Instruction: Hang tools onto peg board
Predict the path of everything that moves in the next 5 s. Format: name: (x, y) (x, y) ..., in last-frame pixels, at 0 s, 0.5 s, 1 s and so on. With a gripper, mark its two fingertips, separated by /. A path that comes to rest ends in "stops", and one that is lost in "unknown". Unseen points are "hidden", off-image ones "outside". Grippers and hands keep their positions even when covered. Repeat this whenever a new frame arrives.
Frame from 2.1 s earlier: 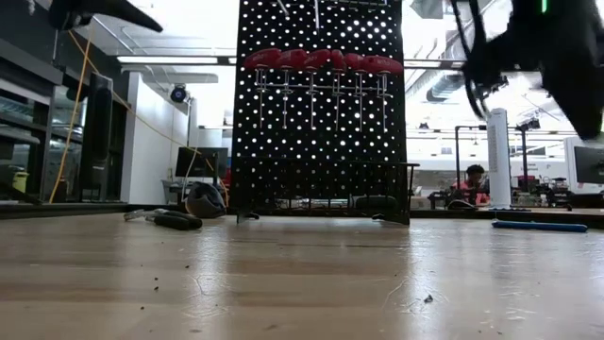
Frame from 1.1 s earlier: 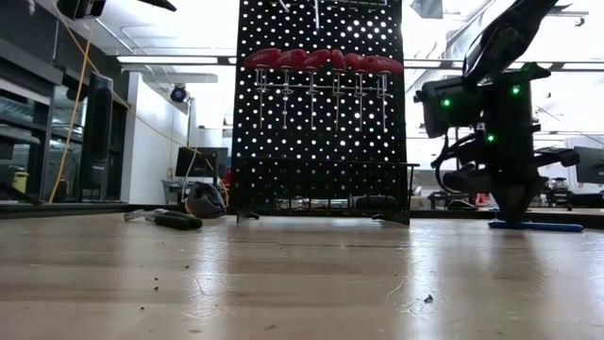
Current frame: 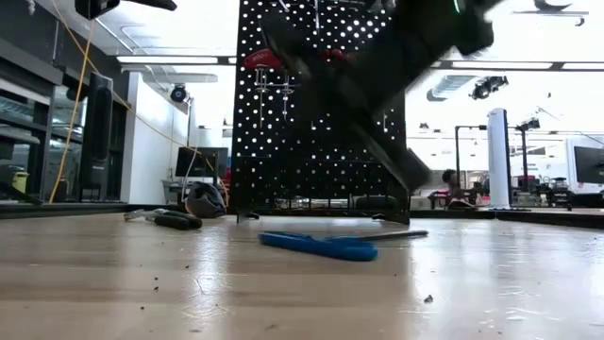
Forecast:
left gripper: (176, 8)/(173, 6) (238, 94)/(242, 83) (291, 196)/(299, 184) (305, 209)/(313, 199) (277, 236)/(285, 225) (318, 204)/(327, 194) (313, 214)/(322, 205) (306, 239)/(313, 229) (294, 214)/(303, 203) (298, 210)/(306, 200) (311, 233)/(319, 221)
right gripper: (294, 144)/(326, 151) (419, 82)/(429, 81) (476, 55)/(485, 58) (486, 53)/(495, 57) (487, 53)/(496, 58) (486, 54)/(496, 58) (491, 57)/(500, 60) (494, 58)/(504, 61) (488, 83)/(510, 93) (483, 99)/(513, 113) (482, 100)/(511, 113)

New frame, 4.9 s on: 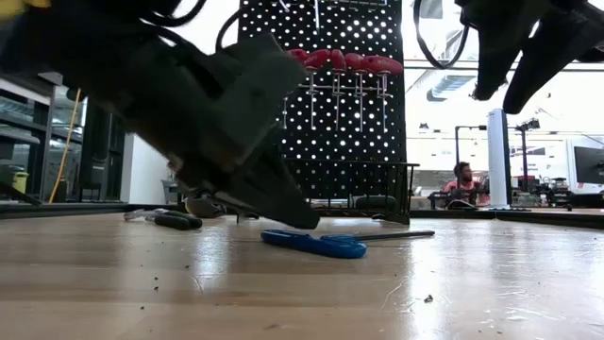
blue T-handle hex key: (330, 242) (339, 242) (342, 243) stops
left gripper: (311, 230)/(319, 219) (311, 245)/(320, 230) (311, 251)/(319, 239) (271, 238)/(280, 230) (320, 237)/(329, 226) (319, 244)/(328, 231) (318, 250)/(327, 236) (320, 250)/(327, 239) (320, 250)/(327, 239) (299, 223)/(308, 211) (279, 195)/(288, 183)
right gripper: (481, 100)/(511, 113) (483, 99)/(512, 113) (491, 122)/(523, 136) (421, 177)/(450, 183) (430, 170)/(458, 176) (434, 189)/(463, 194) (438, 208)/(468, 212) (431, 212)/(460, 216) (441, 174)/(462, 171) (433, 200)/(450, 198) (425, 227)/(438, 226)

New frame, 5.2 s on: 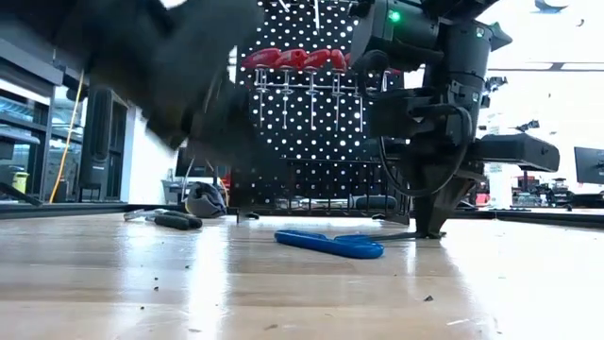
blue T-handle hex key: (343, 243) (324, 234) (323, 238) (323, 240) (323, 240) (320, 224) (316, 220) (311, 212) (303, 162) (271, 50) hidden
left gripper: (271, 184)/(280, 172) (323, 174)/(333, 163) (298, 204)/(309, 191) (296, 223)/(307, 211) (302, 238)/(312, 228) (296, 238)/(307, 228) (292, 238)/(303, 227) (275, 239)/(287, 227) (240, 127)/(248, 119) (186, 11)/(183, 6) outside
right gripper: (422, 237)/(433, 237) (411, 205)/(420, 205) (411, 195)/(420, 195) (410, 186)/(419, 186) (409, 177)/(417, 177) (396, 168)/(419, 171) (386, 166)/(402, 173) (391, 162)/(402, 168) (388, 143)/(394, 148) outside outside

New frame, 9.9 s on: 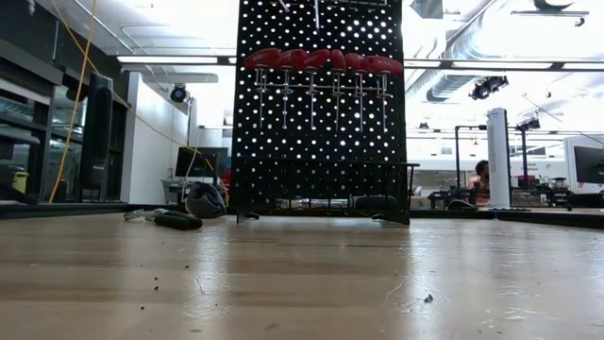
left gripper: outside outside outside outside outside outside outside outside outside (172, 69)/(179, 67) (153, 156)/(177, 156)
right gripper: outside outside outside outside outside outside (364, 16)/(370, 19) (382, 17)/(388, 18) (400, 18)/(406, 17) (411, 19)/(416, 16) outside

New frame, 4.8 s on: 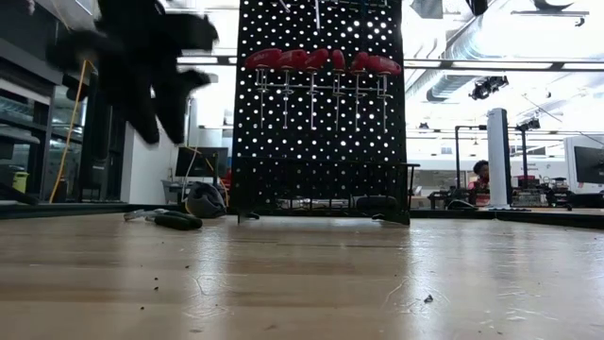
black-handled pliers: (165, 219) (156, 219) (146, 219) (130, 221) (112, 223) (111, 223) (107, 223) (99, 222) (91, 222) (90, 216) (107, 171)
left gripper: (153, 144)/(178, 144) (153, 175)/(175, 174) (154, 207)/(172, 205) (167, 168)/(181, 164) (171, 89)/(180, 80) (96, 144)/(109, 143) (52, 187)/(69, 190) (45, 209)/(63, 206) (37, 230)/(57, 222) (45, 226)/(63, 217) (96, 174)/(108, 165)

